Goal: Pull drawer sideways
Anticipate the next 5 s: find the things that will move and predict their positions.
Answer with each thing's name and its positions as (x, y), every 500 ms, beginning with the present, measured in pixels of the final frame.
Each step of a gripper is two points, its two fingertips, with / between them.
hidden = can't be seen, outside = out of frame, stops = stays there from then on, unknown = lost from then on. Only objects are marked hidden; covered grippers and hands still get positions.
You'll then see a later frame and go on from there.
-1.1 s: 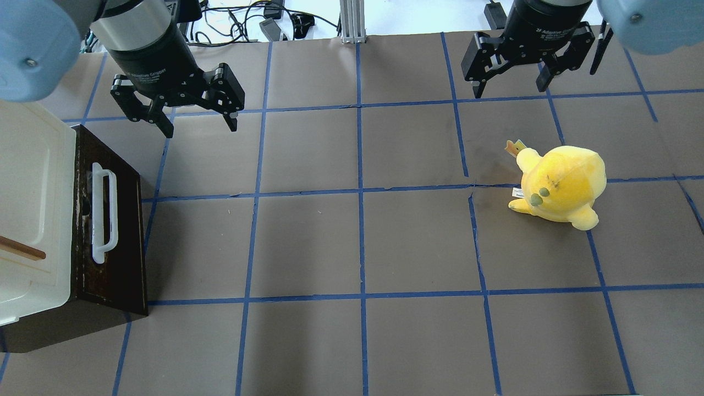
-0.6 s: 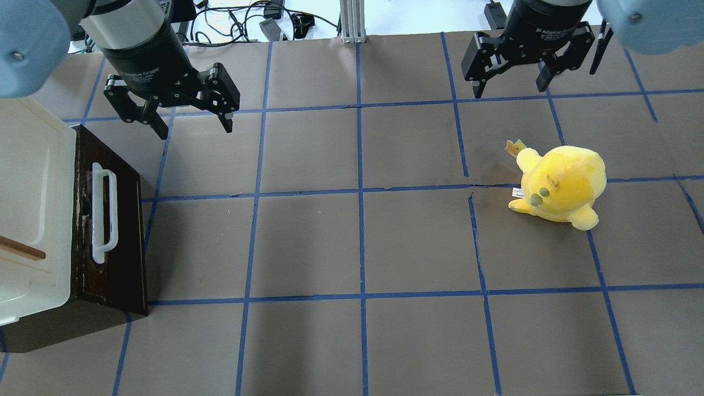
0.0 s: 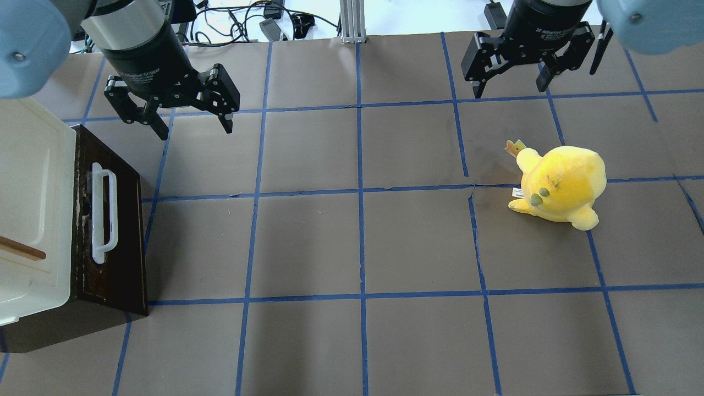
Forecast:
robot's left gripper: (170, 137)/(228, 130) (174, 138)/(232, 131) (201, 169)/(256, 166) (203, 204)/(253, 205) (172, 221)/(215, 235) (145, 198)/(178, 222) (113, 190)/(141, 220) (96, 194)/(125, 221) (101, 207)/(109, 215) (108, 204)/(116, 212) (120, 198)/(127, 206)

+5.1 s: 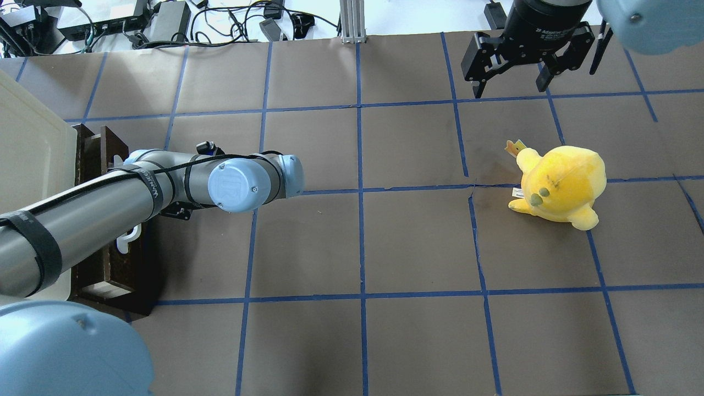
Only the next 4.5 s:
brown drawer with white handle: (101, 217) (112, 215) (120, 214) (124, 213) stops
robot's left gripper: (123, 196)/(130, 204) (137, 190)/(144, 198) (150, 188)/(156, 196) (158, 187)/(164, 195) (159, 186)/(166, 194) (158, 175)/(189, 201) (164, 164)/(213, 187) (173, 161)/(232, 165) (173, 141)/(231, 131) (173, 140)/(231, 130)

